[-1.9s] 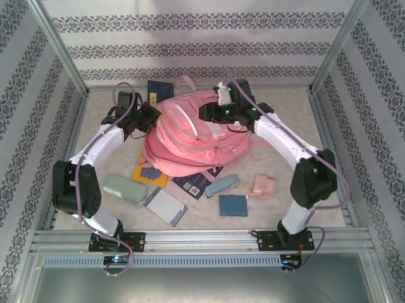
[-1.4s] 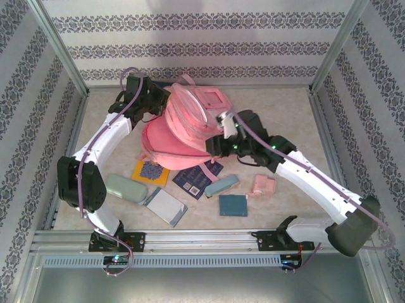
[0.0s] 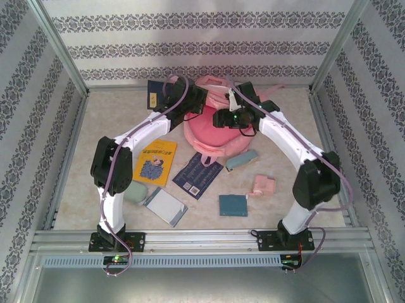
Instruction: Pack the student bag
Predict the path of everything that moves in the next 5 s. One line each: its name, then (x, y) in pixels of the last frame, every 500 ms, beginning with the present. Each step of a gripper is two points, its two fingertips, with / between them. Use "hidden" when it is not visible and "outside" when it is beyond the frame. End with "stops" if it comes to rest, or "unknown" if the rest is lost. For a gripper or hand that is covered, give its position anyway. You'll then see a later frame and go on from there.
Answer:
pink backpack: (221, 118) (229, 117) (237, 116) (238, 116) (240, 116) (240, 116) (240, 116) (241, 114) (241, 111) (240, 114) (240, 116)
slim light blue case: (242, 160) (248, 157) (259, 153) (260, 154) (265, 153) (270, 151) (257, 132) (243, 115) hidden hidden hidden
robot's left gripper: (206, 94)/(206, 93) (218, 104)/(218, 103) (225, 115)/(225, 113) (228, 105)/(229, 104) (230, 101)/(230, 100) (229, 93)/(229, 91) (231, 86)/(231, 85) (235, 85)/(235, 84) (235, 80)/(235, 78) (233, 90)/(233, 89) (233, 96)/(233, 95)
robot's right gripper: (217, 121)/(230, 122) (247, 134)/(263, 139) (261, 155)/(272, 164) (259, 149)/(265, 163) (258, 151)/(260, 158) (270, 146)/(273, 153) (255, 128)/(257, 136) (244, 102)/(245, 109) (239, 83)/(241, 99) (236, 104)/(250, 114) (253, 171)/(276, 178)

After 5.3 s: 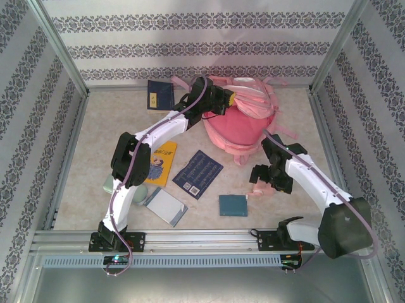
pink pencil sharpener: (263, 186) (263, 187) (263, 186) (259, 158) (247, 131) (235, 109) hidden hidden hidden hidden hidden
robot's left gripper: (233, 96)/(233, 95) (233, 96)/(233, 95) (232, 97)/(232, 96) (232, 94)/(232, 92) (235, 77)/(235, 76) (237, 77)/(237, 76) (235, 74)/(235, 73) (242, 91)/(242, 89) (245, 116)/(249, 107) (223, 114)/(235, 104) (141, 161)/(159, 147)
robot's right gripper: (256, 183)/(279, 190) (254, 183)/(277, 190) (255, 184)/(271, 188) (255, 161)/(272, 167) (243, 128)/(255, 139) (229, 91)/(238, 109) (226, 85)/(237, 103) (229, 116)/(248, 124) (246, 143)/(267, 148) (243, 145)/(264, 148) (217, 173)/(239, 168)

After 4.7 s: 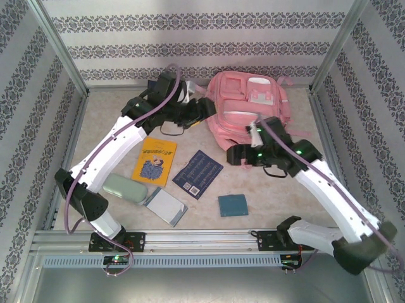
mint green pencil case: (125, 189) (125, 189) (125, 189) (126, 191) (127, 193) (129, 189) (129, 188) (130, 187) (140, 172) (157, 147) (165, 136)
robot's left gripper: (202, 119)/(215, 112) (122, 179)/(140, 161) (115, 190)/(128, 170) (117, 200)/(129, 180) (119, 202)/(131, 183) (121, 190)/(131, 169) (118, 197)/(132, 178) (121, 193)/(131, 180) (130, 178)/(137, 162) (152, 145)/(157, 128) (158, 142)/(162, 124)
robot's right gripper: (229, 156)/(250, 156) (218, 174)/(240, 171) (219, 178)/(241, 174) (222, 178)/(244, 175) (222, 178)/(244, 176) (219, 172)/(241, 170) (220, 176)/(242, 174) (222, 176)/(244, 174) (213, 162)/(234, 160) (175, 145)/(191, 146) (164, 142)/(178, 143)

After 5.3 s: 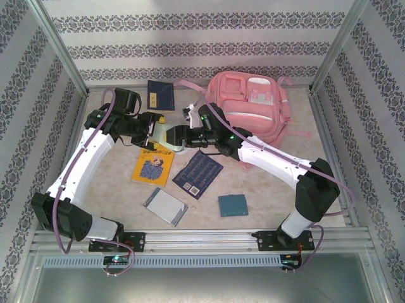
pink backpack: (248, 114) (248, 114) (248, 114) (248, 114) (249, 115) (251, 116) (255, 118) stops
mint green pencil case: (166, 135) (171, 129) (241, 125) (272, 134) (281, 142) (293, 140) (305, 134) (306, 135) (303, 144) (292, 171) (286, 194)
robot's left gripper: (160, 142)/(164, 124) (160, 138)/(167, 113) (165, 117)/(183, 102) (195, 118)/(208, 112) (207, 124)/(211, 121) (222, 142)/(229, 140) (241, 114)/(257, 127) (242, 116)/(259, 126) (248, 118)/(262, 123) (257, 129)/(264, 132) (258, 135)/(258, 135)
robot's right gripper: (164, 138)/(173, 139) (175, 134)/(181, 136) (255, 116)/(262, 120) (271, 140)/(278, 146) (274, 145)/(284, 151) (288, 144)/(300, 149) (299, 138)/(313, 144) (300, 138)/(315, 144) (299, 141)/(313, 147) (297, 143)/(312, 149) (295, 153)/(314, 161)

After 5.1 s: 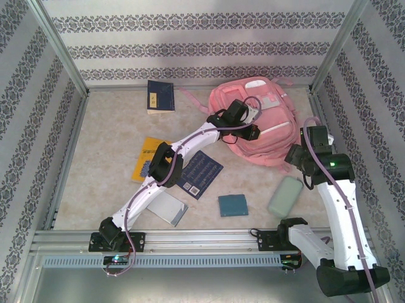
pink backpack: (256, 121) (256, 119) (253, 117) (248, 115) (241, 113) (237, 112) (235, 112) (235, 112) (237, 114) stops
mint green pencil case: (285, 197) (285, 197) (285, 195) (282, 189) (278, 166) (262, 136) (242, 114) (240, 114) (240, 114) hidden hidden
robot's left gripper: (258, 135)/(258, 135) (254, 115)/(254, 115) (245, 100)/(245, 100) (239, 93)/(239, 93) (229, 84)/(229, 84) (228, 82)/(228, 82) (228, 80)/(228, 80) (228, 80)/(228, 80) (227, 86)/(227, 86) stops
robot's right gripper: (295, 155)/(315, 165) (286, 176)/(307, 192) (277, 189)/(295, 205) (274, 183)/(287, 194) (273, 160)/(285, 171) (258, 120)/(268, 132) (243, 101)/(256, 117) (232, 137)/(253, 139) (218, 201)/(238, 190) (219, 217)/(238, 203) (223, 216)/(240, 200)

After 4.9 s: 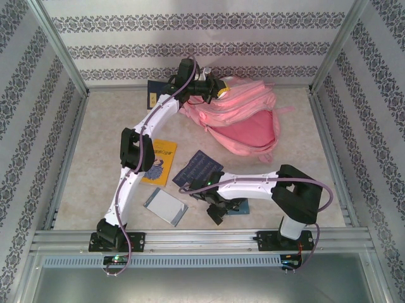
teal wallet: (235, 204) (240, 196) (242, 198) (241, 197) (239, 196) (229, 193) (223, 193) (223, 193) (223, 194) (231, 179) (245, 153)
robot's right gripper: (223, 216)/(240, 201) (223, 192)/(244, 184) (231, 193)/(253, 193) (237, 196)/(258, 201) (235, 196)/(255, 200) (229, 190)/(241, 192) (236, 188)/(237, 189) (216, 189)/(238, 190) (212, 193)/(234, 192) (219, 191)/(237, 191) (251, 150)/(267, 159)

